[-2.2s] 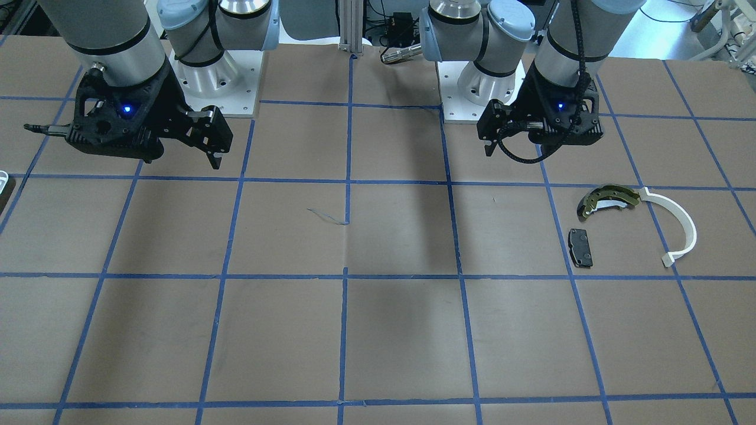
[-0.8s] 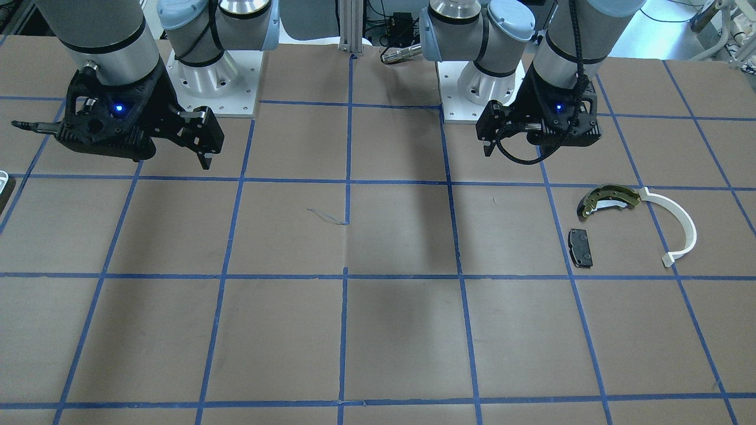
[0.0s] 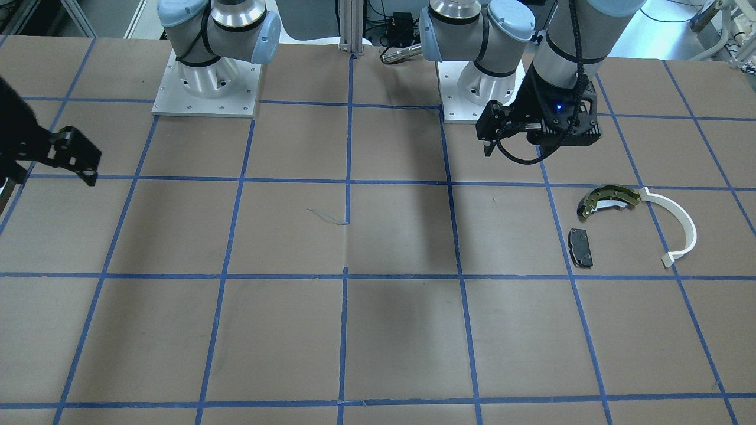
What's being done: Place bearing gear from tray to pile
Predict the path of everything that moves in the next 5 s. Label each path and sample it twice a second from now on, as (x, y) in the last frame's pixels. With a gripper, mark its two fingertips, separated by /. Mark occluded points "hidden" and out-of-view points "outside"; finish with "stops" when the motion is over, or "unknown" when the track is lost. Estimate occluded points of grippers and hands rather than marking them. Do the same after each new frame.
robot's right gripper: (91, 180)/(25, 178) outside outside outside outside outside outside outside outside outside (128, 261)/(116, 260)

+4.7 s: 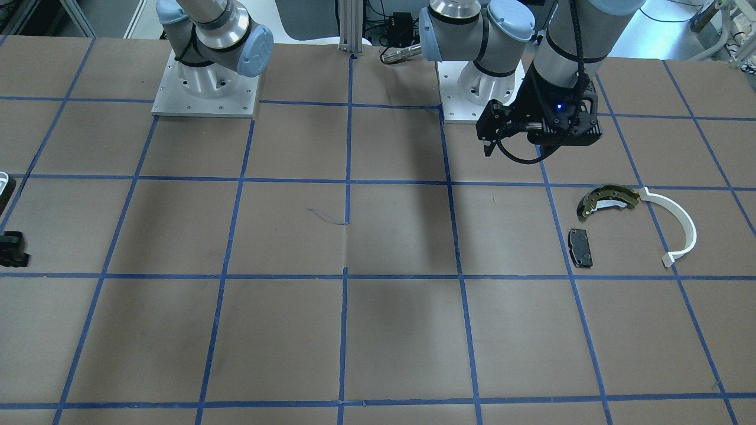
robot's left gripper: (538, 155)/(487, 154) (538, 156)/(487, 155) (537, 157)/(487, 156) (538, 158)/(488, 158) (537, 163)/(487, 162) (515, 195)/(466, 194) (451, 234)/(404, 231) (403, 252)/(359, 246) (391, 260)/(351, 254) (385, 261)/(351, 255) (379, 265)/(353, 260)
robot's right gripper: (23, 258)/(9, 259) (201, 253)/(189, 251) (331, 242)/(321, 239) (370, 248)/(356, 243) (365, 258)/(325, 244) (252, 259)/(204, 250) (79, 246)/(26, 249) outside outside outside outside

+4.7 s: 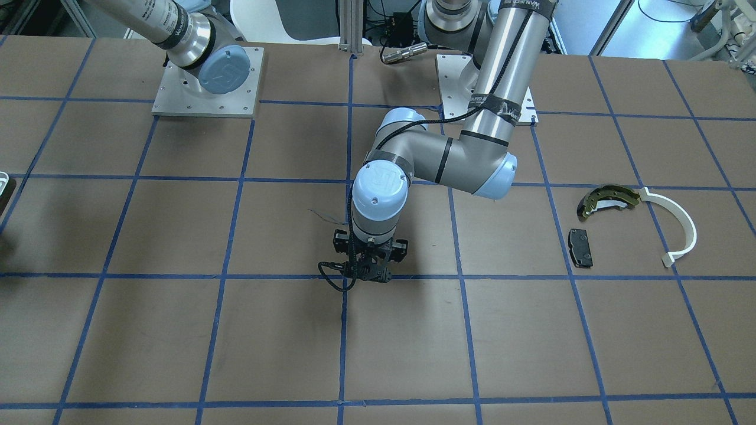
robot's left gripper: (383, 262)/(351, 257) (375, 265)/(356, 262) (376, 264)/(365, 262) (449, 266)/(437, 264) (557, 264)/(544, 264) (613, 246)/(601, 245) (631, 241)/(621, 240) (620, 242)/(610, 241) (616, 243)/(606, 242) (630, 246)/(596, 244) (597, 263)/(555, 263)
robot's right gripper: outside outside outside outside outside (142, 270)/(128, 273) (269, 254)/(257, 254) (339, 239)/(328, 236) (360, 250)/(335, 242) (346, 241)/(298, 230) (244, 188)/(185, 182)

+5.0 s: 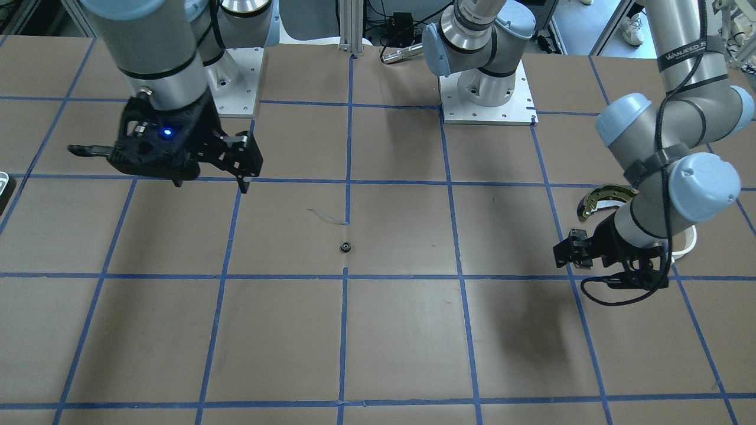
robot's left gripper: (600, 263)/(557, 263) (498, 265)/(452, 260) (411, 245)/(367, 237) (381, 250)/(340, 241) (368, 253)/(332, 244) (364, 254)/(334, 246) (358, 254)/(341, 250) (357, 256)/(347, 253) (434, 278)/(423, 277) (561, 285)/(549, 284) (646, 265)/(635, 263)
robot's right gripper: (246, 189)/(187, 183) (216, 175)/(155, 175) stops

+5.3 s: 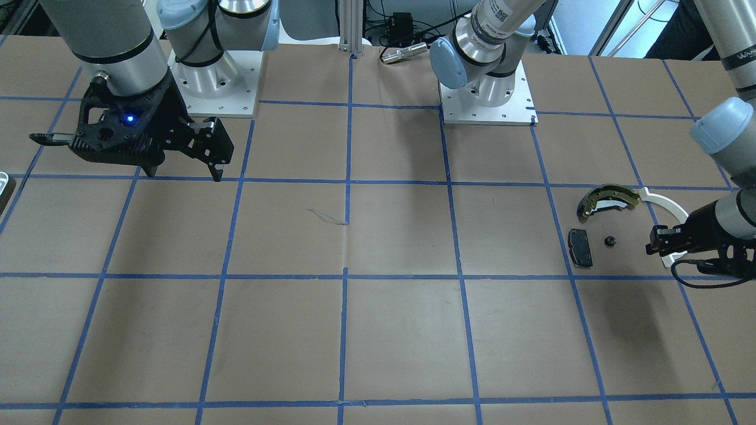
robot's left gripper: (657, 253)/(647, 251) (648, 246)/(639, 245) (632, 242)/(623, 241) (628, 241)/(619, 240) (626, 241)/(617, 240) (637, 241)/(612, 237) (661, 244)/(625, 240) (673, 234)/(631, 237) (664, 209)/(614, 212) (601, 171)/(544, 173) (548, 162)/(491, 161)

